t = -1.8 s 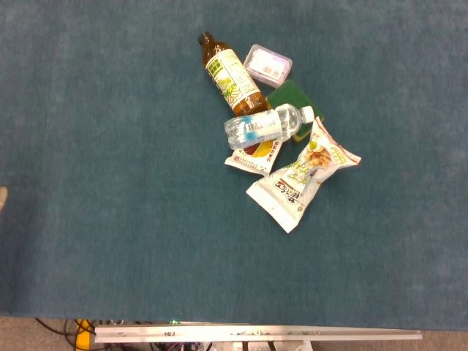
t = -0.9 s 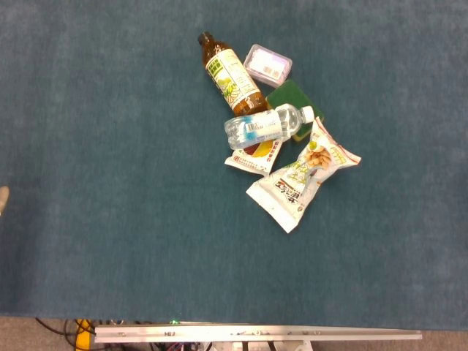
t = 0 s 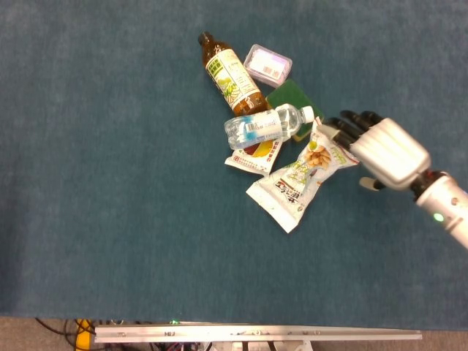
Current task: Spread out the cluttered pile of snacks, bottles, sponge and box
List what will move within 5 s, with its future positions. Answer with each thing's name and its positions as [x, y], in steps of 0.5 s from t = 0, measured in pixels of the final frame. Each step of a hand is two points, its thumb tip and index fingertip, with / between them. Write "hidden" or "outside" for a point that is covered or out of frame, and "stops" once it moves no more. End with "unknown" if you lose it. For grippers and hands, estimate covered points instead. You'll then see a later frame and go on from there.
large white snack bag: [301, 176] [301, 176] [301, 186] [294, 194] [277, 224] [280, 249] [294, 254] stops
right robot hand: [361, 181]/[318, 127] [355, 189]/[309, 138] [344, 185]/[313, 151] [331, 187]/[310, 158] [316, 213]/[294, 184] [319, 235]/[289, 206] [332, 224]/[283, 175] [335, 187]/[293, 131] [324, 160]/[281, 102] [295, 150]/[246, 99] [279, 148]/[237, 107]

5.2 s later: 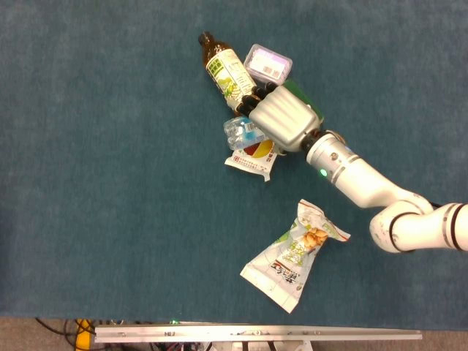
clear water bottle: [265, 126] [265, 126] [262, 127] [258, 129] [245, 132] [209, 143] [190, 156] [178, 151] [177, 150] [179, 153] [181, 156]
right robot hand: [275, 148]/[237, 112] [265, 146]/[233, 116] [258, 147]/[226, 122] [252, 153]/[220, 128] [240, 154]/[208, 124] [203, 165]/[172, 132] [185, 178]/[152, 147] [197, 168]/[153, 133] [242, 171]/[193, 137] [262, 171]/[216, 141] [267, 172]/[223, 147]

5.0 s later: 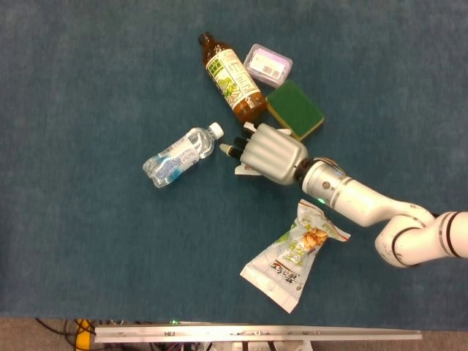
small square snack packet: [263, 151] [280, 153] [288, 162] [299, 184] [301, 205] [302, 217] [283, 223] [262, 222] stops
green and yellow sponge: [295, 110] [302, 118] stops
left robot hand: outside outside outside outside outside outside outside outside [48, 195]/[58, 136] [115, 188]/[116, 126] [156, 186]/[154, 131]
right robot hand: [266, 172]/[221, 147] [277, 173]/[250, 155] [282, 175]/[257, 156] [293, 191]/[266, 173] [296, 210]/[266, 194] [301, 227]/[265, 207] [313, 225]/[268, 195] [330, 193]/[287, 150] [385, 159]/[355, 104] [410, 147]/[387, 87] [417, 144]/[395, 84]

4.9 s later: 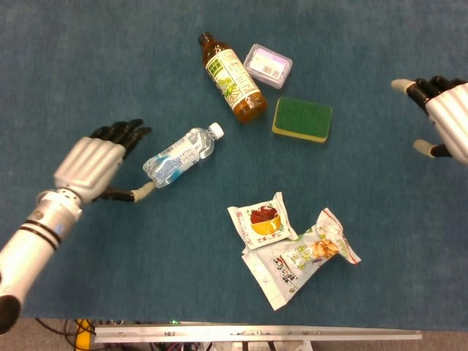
clear water bottle: [181, 156] [181, 156] [181, 156] [179, 155] [167, 160] [130, 175] [116, 181] stops
left robot hand: [154, 185]/[151, 130] [169, 193]/[178, 137] [180, 181]/[184, 124] [179, 177]/[185, 125] [168, 179]/[173, 137] [129, 195]/[137, 152] [112, 201]/[124, 154] [110, 190]/[123, 138] [103, 182]/[116, 127] [83, 186]/[93, 129] [68, 190]/[73, 133]
right robot hand: [415, 144]/[393, 84] [430, 143]/[410, 81] [437, 142]/[418, 80] [439, 142]/[421, 80] [438, 142]/[420, 80] [432, 143]/[414, 82] [426, 145]/[407, 84] [404, 142]/[381, 74] [346, 138]/[324, 67] [297, 111]/[277, 67] [269, 102]/[253, 63]

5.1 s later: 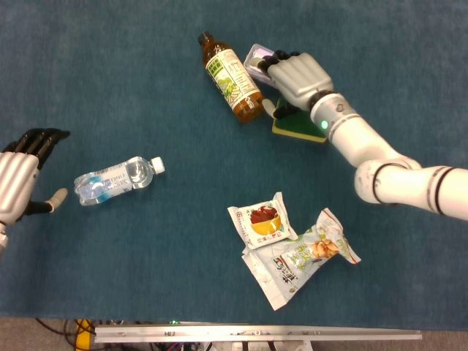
brown tea bottle: [233, 78] [227, 81] [176, 105] [156, 115] stops
left robot hand: [65, 190]/[69, 133] [62, 191]/[65, 134] [64, 185]/[67, 128] [82, 166]/[90, 112] [111, 157]/[131, 109] [131, 143]/[163, 103] [143, 142]/[184, 110] [132, 133]/[172, 105] [137, 133]/[177, 105] [137, 132]/[175, 106] [139, 133]/[172, 106]
right robot hand: [264, 102]/[249, 62] [246, 111]/[232, 72] [231, 128]/[208, 88] [287, 96]/[271, 45] [336, 101]/[321, 45] [367, 136]/[350, 80] [369, 146]/[350, 91] [366, 149]/[348, 95] [367, 149]/[349, 95] [368, 149]/[351, 95] [371, 149]/[354, 95]

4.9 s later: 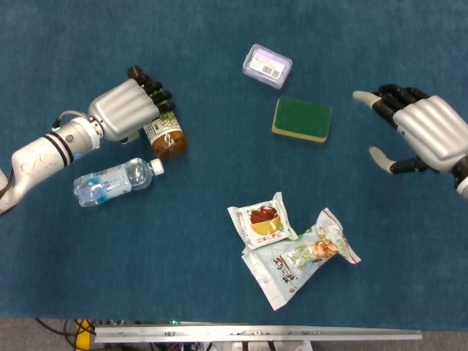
clear water bottle: [116, 182] [116, 182] [116, 182] [117, 188] [116, 185] [116, 185] [116, 186] [116, 183] [116, 185] [119, 192] [119, 195]
brown tea bottle: [156, 114] [149, 115] [130, 121] [113, 133] [113, 133] [113, 132] [112, 134] [105, 133] [89, 137] [78, 154] [78, 154]
left robot hand: [140, 132]/[174, 107] [135, 135]/[165, 105] [117, 129]/[137, 103] [95, 140]/[109, 111] [95, 139]/[121, 98] [94, 142]/[123, 102] [94, 144]/[118, 108] [90, 145]/[107, 109] [73, 151]/[88, 112] [60, 162]/[76, 120] [59, 143]/[74, 94]
right robot hand: [371, 149]/[354, 95] [371, 148]/[354, 94] [369, 149]/[352, 94] [369, 151]/[351, 96] [374, 152]/[356, 96] [379, 151]/[362, 95] [382, 150]/[367, 93] [386, 148]/[371, 91] [384, 148]/[369, 91] [382, 151]/[367, 93] [381, 155]/[366, 93]

